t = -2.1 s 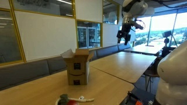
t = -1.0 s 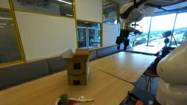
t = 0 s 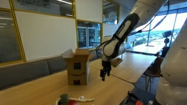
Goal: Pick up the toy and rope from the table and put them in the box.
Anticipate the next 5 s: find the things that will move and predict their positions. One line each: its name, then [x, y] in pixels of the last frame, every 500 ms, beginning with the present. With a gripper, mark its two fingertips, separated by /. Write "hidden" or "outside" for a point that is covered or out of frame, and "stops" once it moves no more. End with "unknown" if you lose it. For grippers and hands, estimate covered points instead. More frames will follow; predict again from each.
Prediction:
red plush radish toy with green leaves: [69, 102] [69, 102] [69, 102] [69, 102] [69, 102] [69, 102] [68, 102] [67, 102] [65, 99] [61, 88] [58, 69]
gripper: [108, 76]/[104, 80] [102, 86]/[97, 92] [95, 89]/[91, 96] [88, 96]/[82, 104] [81, 100]/outside [78, 103]/outside [76, 103]/outside outside [71, 104]/outside [66, 87]/[64, 88] [61, 68]/[59, 69]

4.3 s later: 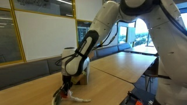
red plush radish toy with green leaves: [61, 94] [59, 75] [57, 56] [66, 45] [78, 49] hidden hidden hidden hidden hidden hidden
gripper: [68, 94]/[66, 95] [62, 74]/[60, 76] [62, 55]/[60, 57] [71, 47]/[69, 48] [82, 50]/[81, 51] [86, 56]/[84, 56] [84, 57]/[80, 59] [85, 55]/[79, 57] [81, 50]/[74, 53] [77, 51]/[68, 54] [76, 65]/[66, 70]

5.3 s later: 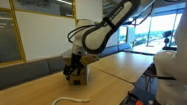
white rope: [68, 99] [68, 99] [68, 99] [68, 99] [68, 99] [68, 99] [68, 99] [68, 99] [68, 98] [67, 97] [65, 95]
gripper: [78, 75]/[68, 80] [83, 83]/[76, 90] [85, 89]/[79, 96] [86, 93]/[81, 101] [85, 94]/[80, 101] [83, 96]/[79, 104] [82, 97]/[78, 104] [81, 98]/[78, 103] [79, 100]/[79, 101] [79, 99]/[79, 100] [79, 93]/[78, 94]

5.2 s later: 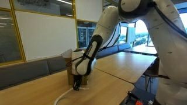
white rope: [65, 94] [64, 86] [69, 80] [67, 72] [73, 63] [74, 61] [74, 63] [76, 63] [75, 64] [74, 65] [73, 65]
open cardboard box: [78, 67] [78, 67] [78, 67] [78, 67] [78, 67] [78, 67] [78, 67] [79, 67] [78, 67] [75, 68] [73, 68]
gripper: [78, 90]/[77, 91] [74, 77]/[73, 77] [68, 62]/[67, 63] [68, 49]/[67, 49] [82, 39]/[81, 39] [88, 44]/[87, 44] [88, 57]/[87, 57] [89, 61]/[88, 61] [87, 61]/[86, 61] [83, 61]/[82, 61] [80, 61]/[80, 62]

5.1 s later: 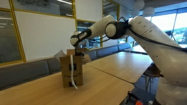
white rope: [72, 66] [72, 68] [73, 70] stops
gripper: [80, 61]/[79, 62] [79, 63]/[74, 65] [79, 63]/[72, 65] [75, 55]/[69, 58] [75, 45]/[67, 47] [78, 45]/[69, 47] [79, 53]/[68, 53] [80, 57]/[70, 57] [79, 61]/[69, 61] [77, 64]/[68, 65] [73, 65]/[70, 65]

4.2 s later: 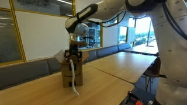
white rope: [73, 70] [72, 70] [71, 70] [70, 67] [68, 60] [68, 57] [74, 57] [78, 59] hidden hidden hidden
gripper: [78, 63]/[68, 63] [76, 65]/[69, 65] [72, 65]/[71, 65] [70, 62]/[69, 62] [67, 53]/[65, 53] [70, 45]/[69, 44] [77, 50]/[76, 50] [82, 58]/[81, 58] [82, 58]/[80, 59] [81, 58]/[75, 58] [78, 49]/[70, 49]

